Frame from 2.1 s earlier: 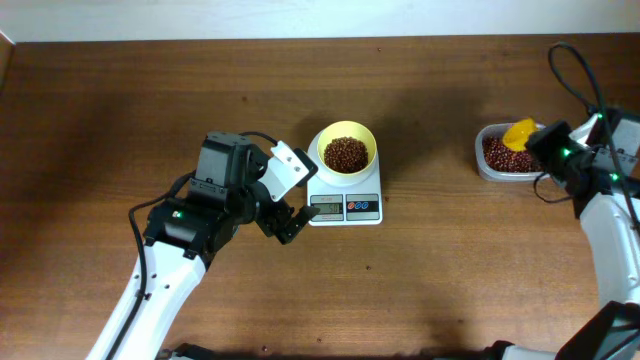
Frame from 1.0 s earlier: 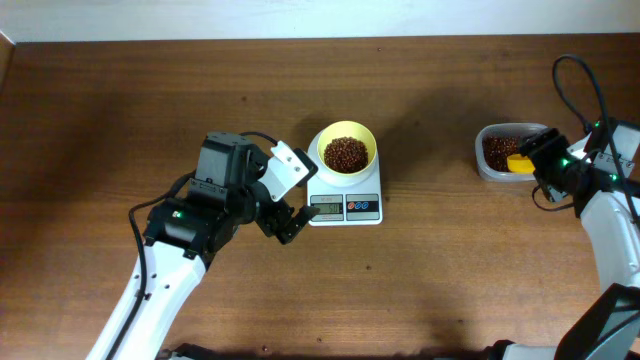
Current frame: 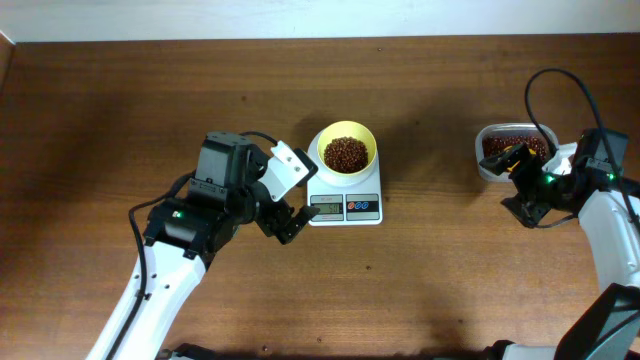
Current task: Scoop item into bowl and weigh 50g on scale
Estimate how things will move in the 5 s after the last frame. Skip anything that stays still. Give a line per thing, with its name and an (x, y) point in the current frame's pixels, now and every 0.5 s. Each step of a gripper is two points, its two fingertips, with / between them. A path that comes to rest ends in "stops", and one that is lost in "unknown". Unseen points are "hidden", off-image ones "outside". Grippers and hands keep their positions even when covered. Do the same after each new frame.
robot's left gripper: (284, 170)/(317, 211) (284, 171)/(317, 211) (284, 170)/(317, 211) (284, 171)/(317, 211) (284, 170)/(317, 211) (284, 170)/(317, 211) (284, 171)/(317, 211) (284, 170)/(317, 211) (284, 172)/(316, 212) (313, 188)/(356, 209) (301, 208)/(349, 208)
robot's right gripper: (485, 163)/(505, 200) (490, 179)/(523, 208) (497, 176)/(536, 198) (507, 145)/(545, 170) (503, 157)/(542, 180) (533, 154)/(589, 154) stops

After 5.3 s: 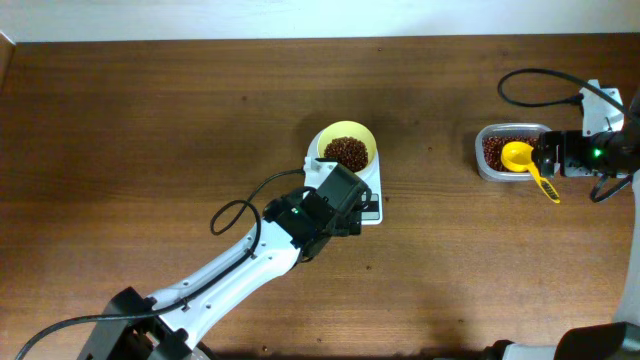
robot's left gripper: (301, 208)/(349, 209) (301, 207)/(350, 208) (251, 202)/(302, 209) (204, 220)/(251, 221) (197, 219)/(246, 220) (187, 217)/(240, 221) stops
robot's right gripper: (533, 155)/(589, 154) (533, 155)/(589, 154) (533, 155)/(589, 154) (533, 155)/(589, 153) (533, 155)/(589, 153) (533, 155)/(589, 153) (533, 155)/(589, 153) (533, 155)/(589, 153) (519, 127)/(574, 117) (482, 201)/(539, 188) (472, 225)/(528, 212)

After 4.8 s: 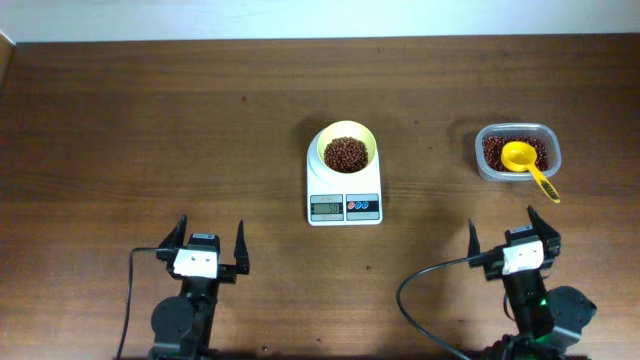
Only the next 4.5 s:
robot's right gripper: (472, 222)/(526, 209) (469, 223)/(525, 211) (483, 214)/(540, 220) (471, 217)/(527, 216) stops

